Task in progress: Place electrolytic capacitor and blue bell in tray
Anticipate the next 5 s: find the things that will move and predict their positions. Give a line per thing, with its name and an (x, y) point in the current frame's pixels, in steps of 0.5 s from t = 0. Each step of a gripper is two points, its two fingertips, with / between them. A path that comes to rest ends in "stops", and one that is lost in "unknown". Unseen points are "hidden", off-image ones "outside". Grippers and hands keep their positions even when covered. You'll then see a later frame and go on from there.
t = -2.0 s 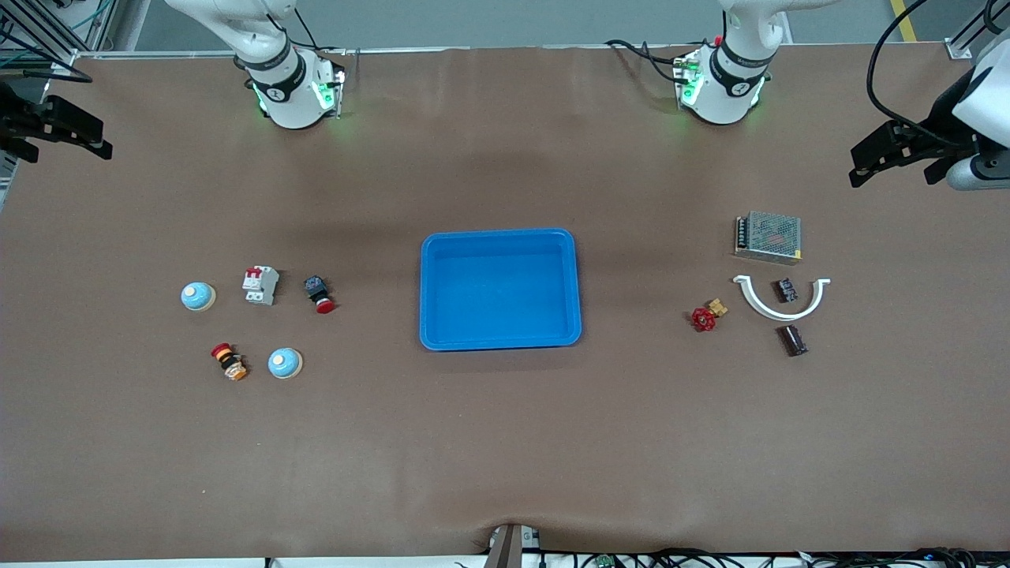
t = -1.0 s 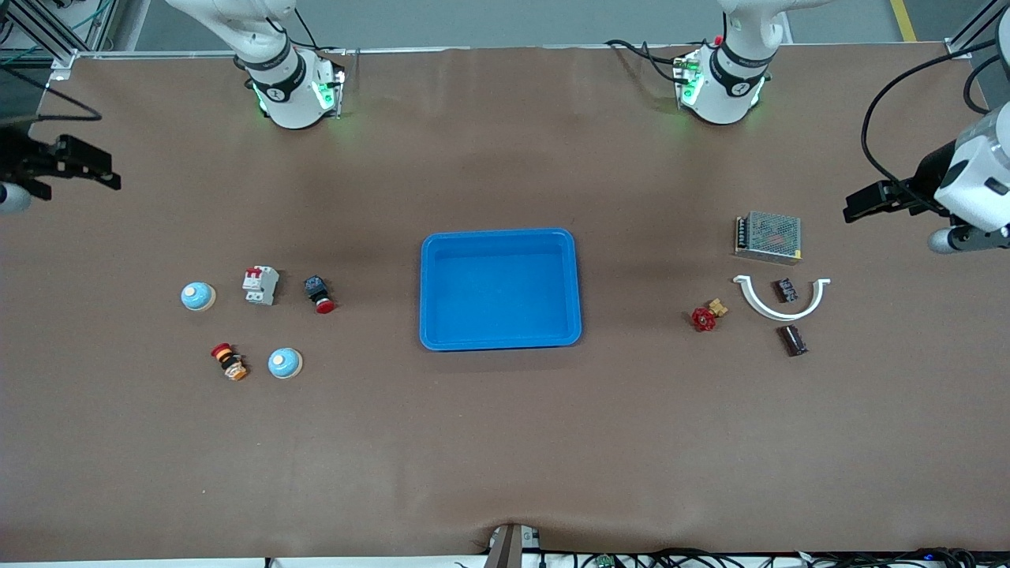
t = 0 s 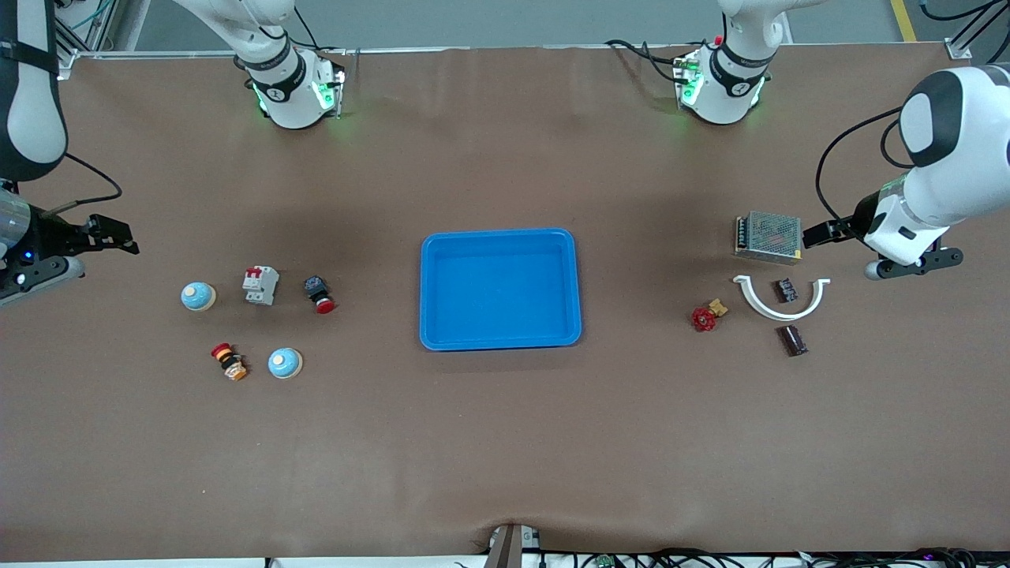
black electrolytic capacitor: (784, 290) (784, 290) (784, 290) (784, 290) (784, 290) (770, 288) (750, 286) (731, 283) (661, 277) (594, 278) (555, 282)
robot's left gripper: (809, 241)/(856, 231) (796, 243)/(839, 231) (782, 263)/(813, 253) (774, 277)/(796, 269) (777, 284)/(798, 277) (785, 290)/(797, 285) (788, 288)/(800, 284) (734, 283)/(748, 279) (660, 276)/(673, 270) (597, 278)/(609, 271) (550, 279)/(560, 269)
robot's right gripper: (85, 272)/(135, 250) (101, 284)/(148, 258) (121, 286)/(164, 262) (136, 291)/(175, 267) (154, 304)/(191, 280) (165, 305)/(201, 282) (173, 306)/(208, 283) (175, 310)/(210, 286) (178, 310)/(213, 287) (180, 310)/(214, 287) (187, 308)/(211, 292)

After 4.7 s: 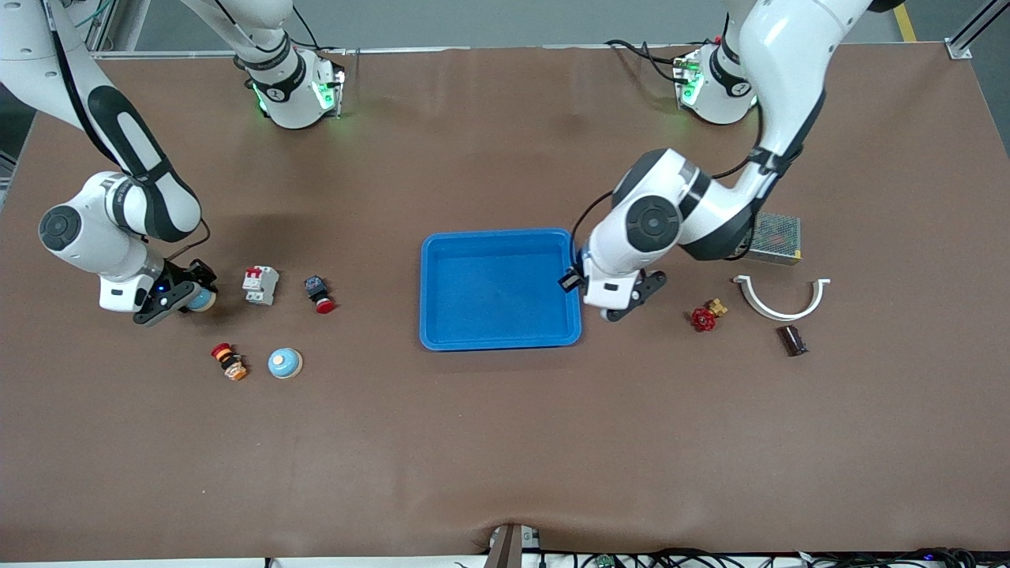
light blue bell: (197, 295) (189, 295) (177, 295) (188, 287) (274, 265) (383, 254) (443, 254) (453, 257) (464, 260) stops
black electrolytic capacitor: (570, 281) hidden hidden hidden hidden (551, 268) stops
robot's left gripper: (573, 278)/(584, 269) (546, 278)/(554, 268) (545, 275)/(551, 263) (545, 276)/(553, 260) (547, 303)/(564, 264) (622, 332)/(644, 292) (725, 344)/(759, 312) (793, 337)/(834, 315) (789, 341)/(826, 323) (789, 340)/(811, 330) (792, 338)/(804, 333)
robot's right gripper: (184, 309)/(213, 290) (187, 308)/(211, 292) (169, 306)/(194, 289) (166, 293)/(197, 276) (262, 262)/(297, 253) (367, 249)/(402, 246) (425, 252)/(456, 251) (438, 258)/(467, 257) (447, 263)/(475, 263) stops

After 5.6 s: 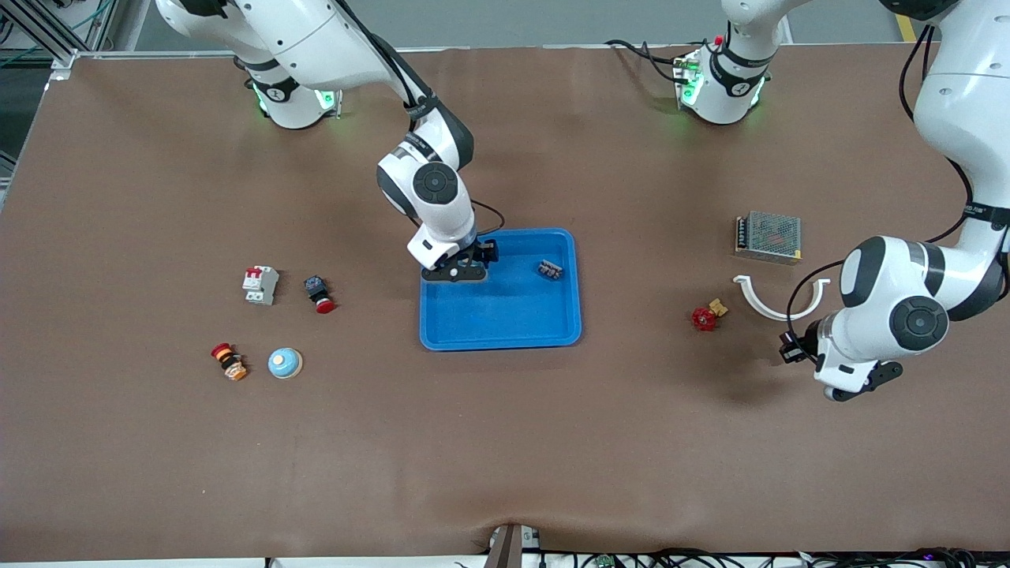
dark brown electrolytic capacitor: (792, 346) (767, 345) (731, 345) (684, 340) (642, 332) (599, 323) (568, 318) (557, 312) (549, 306) stops
robot's left gripper: (791, 345)/(803, 339) (761, 342)/(772, 334) (732, 343)/(743, 333) (685, 337)/(694, 326) (637, 327)/(645, 315) (598, 316)/(604, 303) (567, 312)/(572, 299) (553, 310)/(557, 298) (546, 306)/(550, 294) (545, 320)/(553, 292) (558, 347)/(571, 306)
robot's right gripper: (451, 265)/(485, 264) (443, 261)/(483, 261) (392, 268)/(437, 263) (303, 315)/(348, 299) (270, 348)/(315, 328) (261, 376)/(302, 353) (259, 383)/(297, 359) (268, 378)/(304, 354) (261, 379)/(298, 354) stops

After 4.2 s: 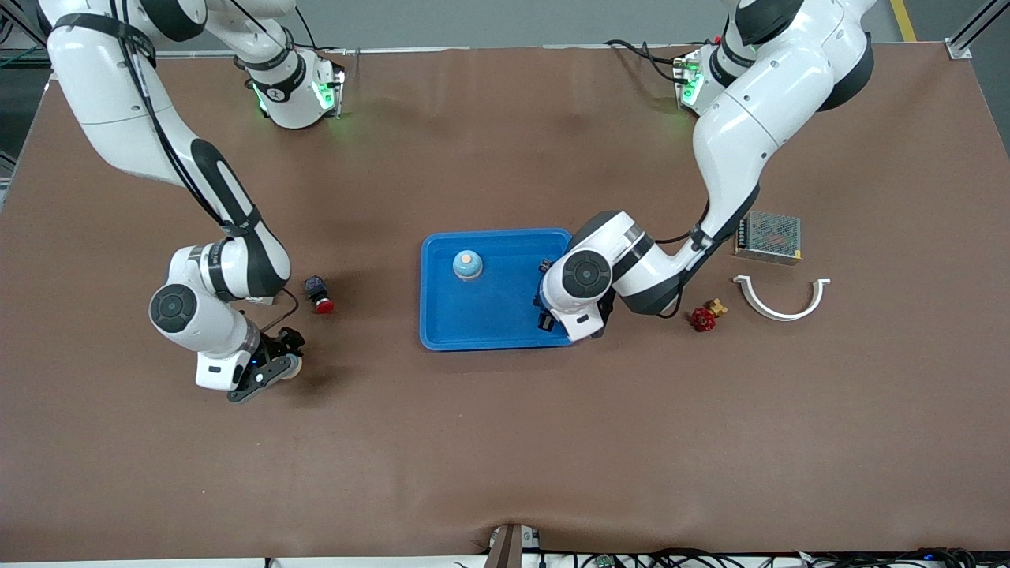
light blue bell: (284, 363) (284, 363) (284, 366) (285, 369) (314, 359) (360, 344) (416, 326) (450, 315) (460, 312) stops
robot's left gripper: (547, 307)/(551, 295) (544, 331)/(554, 295) (569, 350)/(585, 309) (640, 354)/(669, 314) (732, 352)/(772, 316) (780, 333)/(830, 302) (821, 295)/(884, 275) (833, 236)/(902, 223) (855, 206)/(928, 199) stops
robot's right gripper: (262, 379)/(298, 354) (262, 379)/(298, 355) (270, 377)/(296, 359) (270, 378)/(296, 361) (285, 366)/(313, 351) (345, 342)/(377, 335) (402, 319)/(433, 317) (434, 313)/(464, 311) (446, 310)/(475, 308) stops

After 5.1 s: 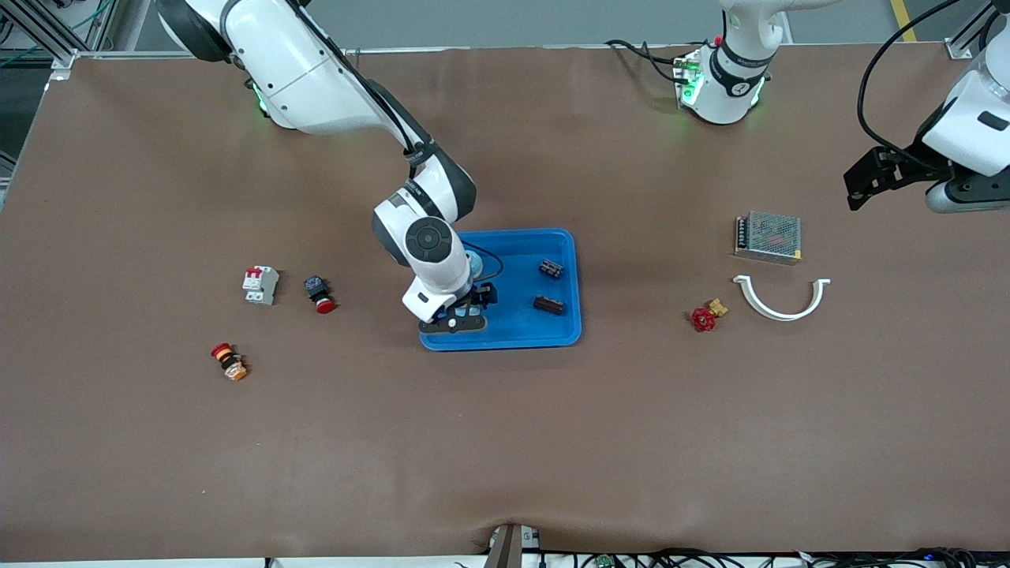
robot's left gripper: (852, 205)/(925, 200) (842, 204)/(912, 200) (841, 201)/(911, 197) (842, 201)/(912, 197) (842, 201)/(912, 197) (842, 201)/(913, 197) (843, 201)/(913, 197) (841, 193)/(911, 188) stops
robot's right gripper: (444, 309)/(484, 305) (435, 296)/(478, 292) (400, 247)/(449, 245) (333, 177)/(390, 173) (221, 147)/(285, 140) (116, 175)/(183, 170) (65, 191)/(133, 190) (50, 210)/(115, 209) (32, 208)/(99, 208) (3, 198)/(75, 198) outside/(69, 193)

